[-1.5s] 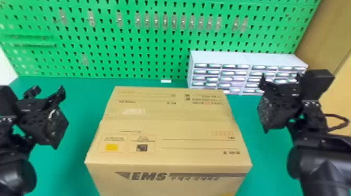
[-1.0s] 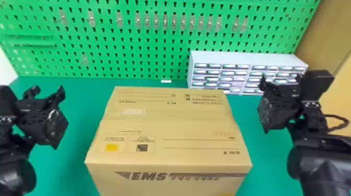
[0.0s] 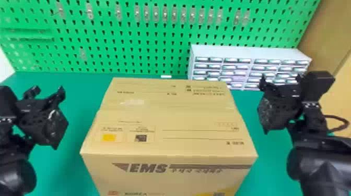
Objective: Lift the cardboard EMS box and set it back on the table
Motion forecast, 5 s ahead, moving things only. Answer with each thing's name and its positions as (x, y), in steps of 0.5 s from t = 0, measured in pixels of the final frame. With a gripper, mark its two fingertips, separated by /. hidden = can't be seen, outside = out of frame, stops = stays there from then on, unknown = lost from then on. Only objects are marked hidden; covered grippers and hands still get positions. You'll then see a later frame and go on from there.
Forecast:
cardboard EMS box: (169, 141) (169, 136) (169, 131) (169, 130) (169, 130) (164, 129) (157, 128) (151, 128) (148, 127) (147, 127) (145, 125)
left gripper: (37, 88)/(61, 88) (37, 88)/(61, 88) (37, 88)/(61, 88) (32, 89)/(58, 89) (38, 93)/(62, 92) (48, 90)/(72, 90) (58, 86)/(81, 87) (64, 85)/(87, 86) (65, 85)/(87, 86) (62, 85)/(85, 86) (61, 83)/(83, 84)
right gripper: (263, 76)/(299, 77) (262, 77)/(298, 77) (261, 77)/(297, 77) (259, 84)/(294, 85) (254, 92)/(287, 94) (244, 91)/(276, 94) (233, 90)/(265, 92) (226, 89)/(258, 91) (223, 88)/(254, 90) (221, 87)/(253, 89) (221, 84)/(252, 86)

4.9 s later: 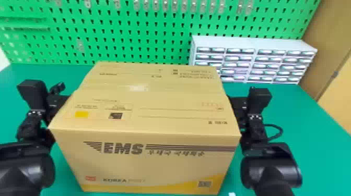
cardboard EMS box: (146, 126) (144, 117) (142, 108) (140, 103) (140, 103) (140, 105) (141, 112) (142, 122) (144, 129) stops
left gripper: (62, 85)/(84, 85) (56, 76)/(79, 77) (51, 67)/(74, 68) (47, 62)/(71, 62) (47, 61)/(71, 62) (47, 63)/(71, 63) (51, 70)/(74, 70) (55, 79)/(78, 79) (58, 89)/(81, 90) (56, 94)/(78, 95) (35, 95)/(60, 94)
right gripper: (220, 86)/(252, 88) (222, 75)/(254, 77) (223, 64)/(257, 65) (224, 58)/(258, 58) (224, 58)/(258, 58) (224, 60)/(258, 60) (222, 68)/(256, 68) (220, 78)/(253, 79) (218, 88)/(250, 90) (220, 93)/(252, 94) (242, 93)/(276, 93)

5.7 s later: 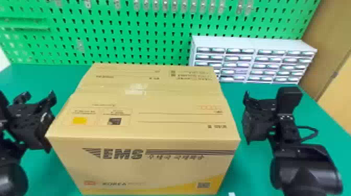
left gripper: (27, 94)/(53, 93) (27, 93)/(53, 92) (28, 91)/(53, 90) (28, 90)/(54, 89) (29, 89)/(54, 88) stops
right gripper: (246, 93)/(281, 93) (245, 91)/(280, 91) (245, 88)/(281, 88) (247, 87)/(283, 87) (248, 86)/(283, 86) stops

